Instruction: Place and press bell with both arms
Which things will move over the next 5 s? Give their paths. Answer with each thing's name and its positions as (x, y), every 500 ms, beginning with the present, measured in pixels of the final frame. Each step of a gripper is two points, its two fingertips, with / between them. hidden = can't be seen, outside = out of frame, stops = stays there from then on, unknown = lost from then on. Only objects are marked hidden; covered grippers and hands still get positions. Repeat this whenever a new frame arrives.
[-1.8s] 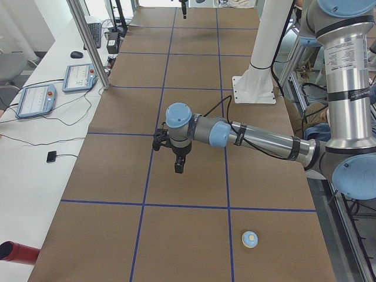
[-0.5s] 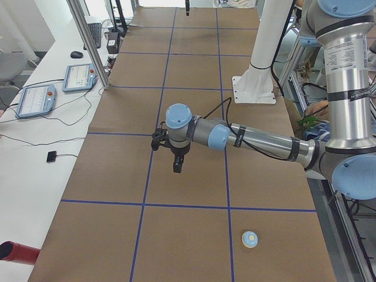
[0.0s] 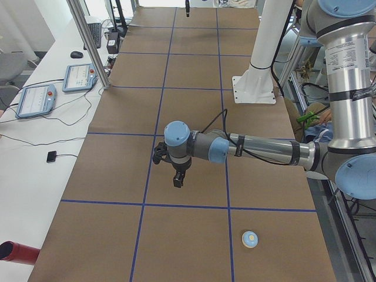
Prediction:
robot's left gripper: (181, 184)/(187, 166) (202, 213)/(207, 194) (226, 239)/(227, 217) (243, 246)/(240, 224) (248, 248)/(245, 226) (249, 249)/(247, 228) (250, 249)/(248, 228) (250, 250)/(249, 230) (251, 246)/(250, 231) (242, 225)/(241, 211) (220, 188)/(218, 175)

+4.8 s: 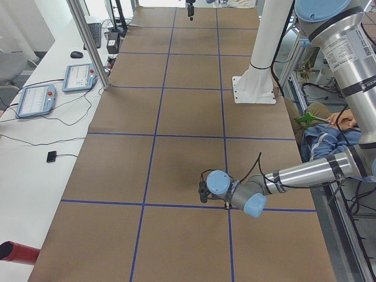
robot's left gripper: (230, 203)/(228, 190) (205, 164)/(203, 153) (193, 126)/(191, 116) (189, 94)/(187, 87) (188, 84)/(186, 78) (188, 87)/(186, 81) (188, 88)/(186, 83) (188, 89)/(186, 84) (188, 89)/(186, 83) (188, 89)/(185, 82) (184, 88)/(182, 80)
robot's right gripper: (191, 20)/(189, 16) (191, 20)/(189, 17) (191, 21)/(189, 17) (190, 22)/(189, 19) (189, 24)/(187, 20) (189, 25)/(187, 21) (189, 26)/(187, 22) (189, 26)/(187, 22) (189, 26)/(187, 22) (187, 27)/(186, 23) (182, 34)/(181, 30)

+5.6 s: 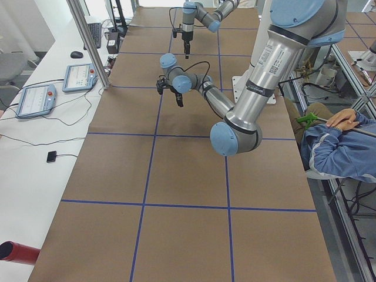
robot's left gripper: (182, 106)/(181, 96) (181, 120)/(181, 109) (181, 123)/(181, 112) (181, 123)/(181, 112) (181, 124)/(181, 113) (181, 124)/(181, 113) (181, 123)/(181, 112) (182, 134)/(184, 122) (176, 160)/(182, 146) (177, 185)/(183, 167) (175, 185)/(181, 167)
robot's right gripper: (185, 57)/(184, 52) (185, 75)/(187, 70) (186, 80)/(186, 79) (186, 80)/(186, 80) (186, 82)/(186, 82) (186, 81)/(186, 81) (185, 63)/(185, 63) (184, 41)/(184, 41) (187, 20)/(187, 18) (193, 10)/(191, 5) (193, 10)/(192, 6)

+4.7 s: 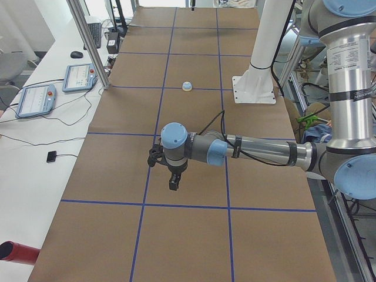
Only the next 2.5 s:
robot's left gripper: (176, 187)/(182, 168) (176, 186)/(181, 167) (179, 188)/(184, 168) (185, 185)/(190, 166) stops

